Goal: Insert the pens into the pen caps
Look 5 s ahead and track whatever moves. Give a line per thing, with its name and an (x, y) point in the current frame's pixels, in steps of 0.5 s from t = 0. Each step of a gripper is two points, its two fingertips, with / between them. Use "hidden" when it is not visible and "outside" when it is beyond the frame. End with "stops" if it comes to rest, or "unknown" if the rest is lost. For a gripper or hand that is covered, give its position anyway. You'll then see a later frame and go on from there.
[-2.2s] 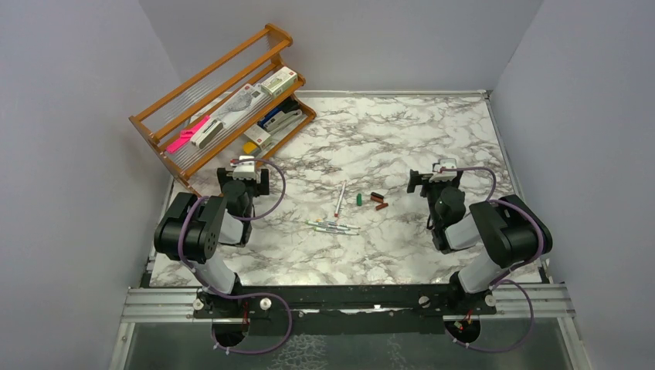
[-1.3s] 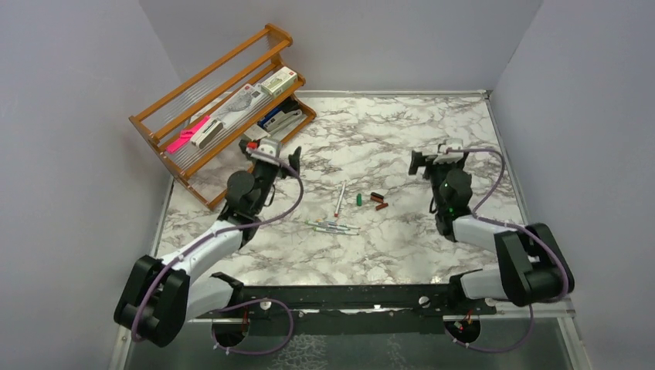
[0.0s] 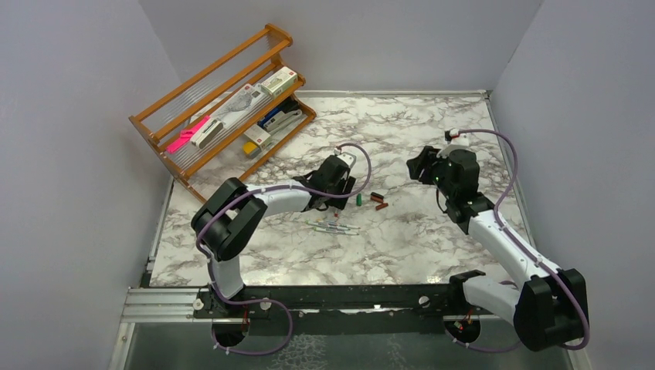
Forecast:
white pen with red tip: (340, 200) (339, 201) (349, 191) (362, 186) (366, 187) hidden hidden hidden hidden (362, 181) (362, 182)
robot's left gripper: (329, 193)/(345, 201) (340, 199)/(340, 199) (354, 194)/(354, 194) (364, 191)/(364, 191) (368, 193)/(368, 193) (372, 189)/(372, 189) (372, 187)/(378, 193) (377, 192)/(378, 193) (373, 184)/(374, 185) (366, 182)/(367, 183) (365, 186)/(366, 187)
robot's right gripper: (410, 161)/(423, 162) (409, 163)/(420, 165) (384, 166)/(402, 166) (371, 170)/(379, 171) (373, 171)/(375, 171) (373, 173)/(373, 174) (373, 174)/(374, 174) (373, 175)/(374, 174) (374, 173)/(380, 170) (380, 188)/(390, 187) (384, 196)/(386, 196)

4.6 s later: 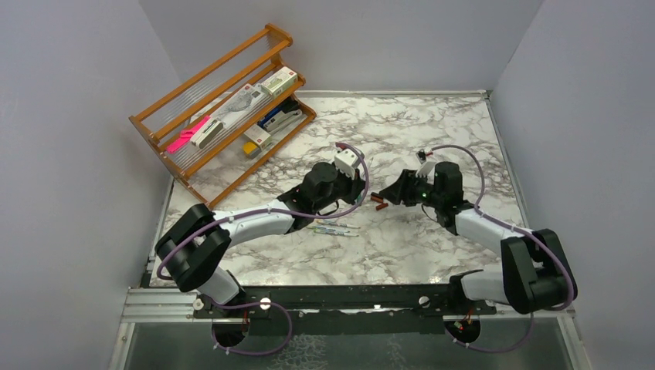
robot's left gripper: (366, 182)/(367, 183) (365, 186)/(366, 187) (364, 187)/(365, 188) (361, 190)/(362, 191) (361, 191)/(362, 192) (358, 193)/(359, 193) (357, 192)/(358, 193) (357, 192)/(358, 192) stops
robot's right gripper: (380, 192)/(389, 192) (384, 197)/(386, 197) (386, 203)/(387, 203) (384, 202)/(386, 203) (378, 209)/(380, 210) (375, 203)/(376, 204) (377, 195)/(384, 195) (373, 197)/(385, 197) (370, 206)/(380, 205) (367, 203)/(378, 201) (365, 203)/(374, 201)

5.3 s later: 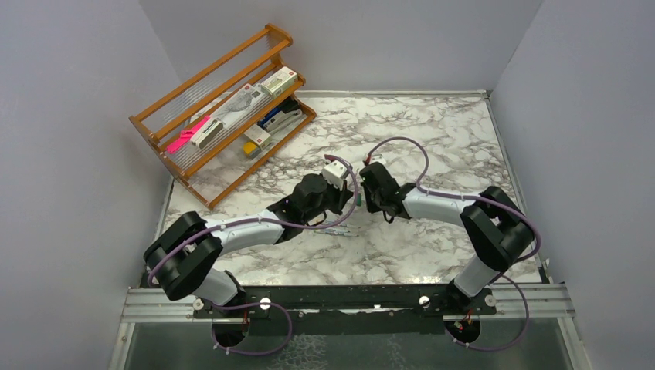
red pen cap: hidden (373, 184) (374, 154) stops
robot's left gripper: (351, 192)/(352, 193) (352, 187)/(353, 188) (363, 192)/(364, 192) (368, 193)/(368, 193) stops
robot's right gripper: (370, 202)/(373, 201) (375, 167)/(377, 167) (376, 145)/(378, 145) (373, 145)/(375, 145) (371, 147)/(373, 147) (369, 148)/(371, 148) (369, 148)/(370, 148) (368, 149)/(370, 148) (370, 152)/(372, 152) (372, 146)/(374, 146) (371, 147)/(373, 146)

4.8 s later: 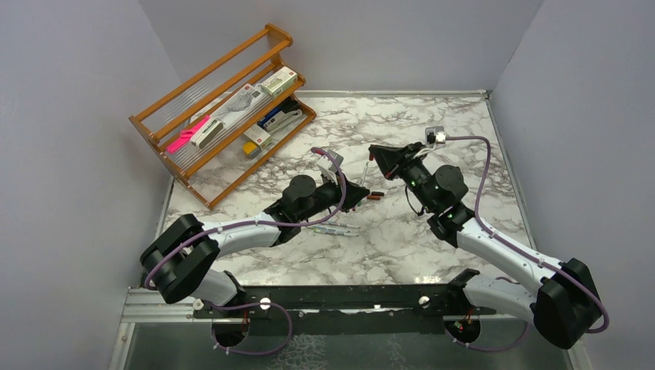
white pen with red tip: (363, 181) (363, 181) (363, 181) (362, 182) (364, 188) (366, 188) (366, 180) hidden hidden (330, 172) (330, 173)
red pen cap: (372, 155) (370, 156) (368, 157) (366, 161) (368, 169) (369, 171) (371, 162) hidden hidden hidden hidden
robot's left gripper: (368, 190)/(369, 191) (368, 190)/(369, 191) (368, 190)/(369, 191) (368, 189)/(369, 190) (370, 186)/(370, 187) (371, 188)/(372, 188) (372, 188)/(373, 188) (353, 150)/(354, 150) (331, 166)/(332, 166) (328, 172)/(331, 172) (325, 176)/(330, 177)
robot's right gripper: (372, 146)/(374, 146) (370, 147)/(372, 147) (369, 149)/(370, 148) (368, 152)/(369, 151) (369, 161)/(370, 161) (371, 165)/(372, 165) (372, 167)/(373, 166) (376, 167)/(388, 166) (367, 181)/(379, 180) (362, 192)/(374, 190) (358, 204)/(367, 201)

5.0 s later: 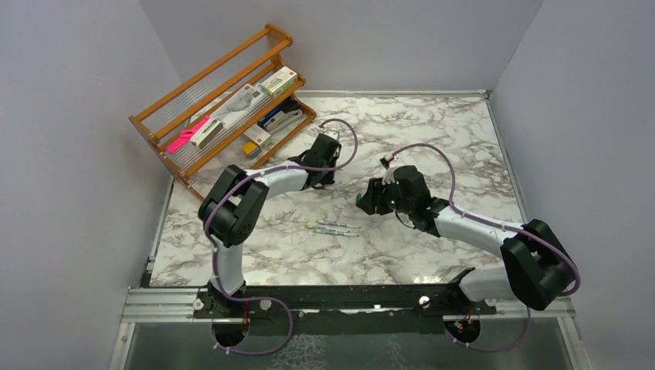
white pen with dark tip: (339, 225) (339, 225) (339, 225) (339, 225) hidden hidden hidden hidden (379, 176) (369, 171) (354, 166)
white pen with green end: (336, 232) (336, 232) (335, 234) (334, 242) (330, 248) (328, 252) (326, 255) stops
robot's left gripper: (325, 176)/(330, 177) (332, 174)/(347, 192) (347, 197)/(351, 217) (345, 215)/(346, 231) (351, 222)/(351, 222) (359, 199)/(359, 199) (377, 183)/(377, 183) (379, 182)/(380, 184) (380, 183)/(382, 187) (375, 180)/(375, 181) (341, 170)/(342, 171)
robot's right gripper: (357, 203)/(368, 201) (367, 207)/(375, 207) (407, 186)/(416, 187) (405, 193)/(414, 194) (404, 195)/(413, 197) (392, 197)/(404, 198) (378, 173)/(392, 173) (378, 170)/(380, 169) (378, 160)/(380, 160) (370, 165)/(383, 163) (372, 183)/(376, 183)

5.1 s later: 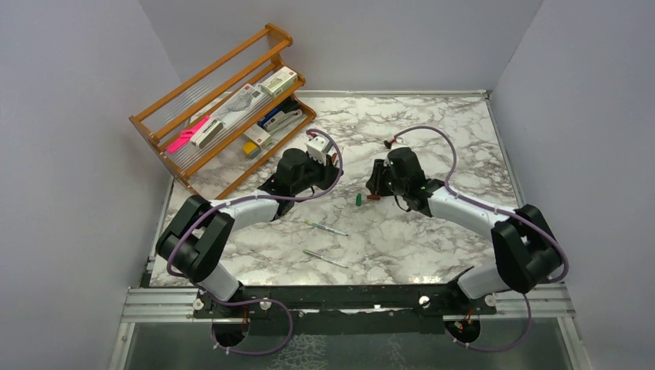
white pen with dark tip: (351, 165) (350, 165) (350, 165) (350, 167) (350, 170) (350, 174) stops
robot's right gripper: (367, 184)/(375, 184) (366, 188)/(378, 187) (368, 190)/(380, 189) (377, 201)/(382, 200) (374, 195)/(385, 195) (373, 198)/(377, 198) (374, 203)/(376, 204) (376, 195)/(378, 195) (371, 188)/(376, 189) (367, 188)/(381, 189) (361, 190)/(375, 190)

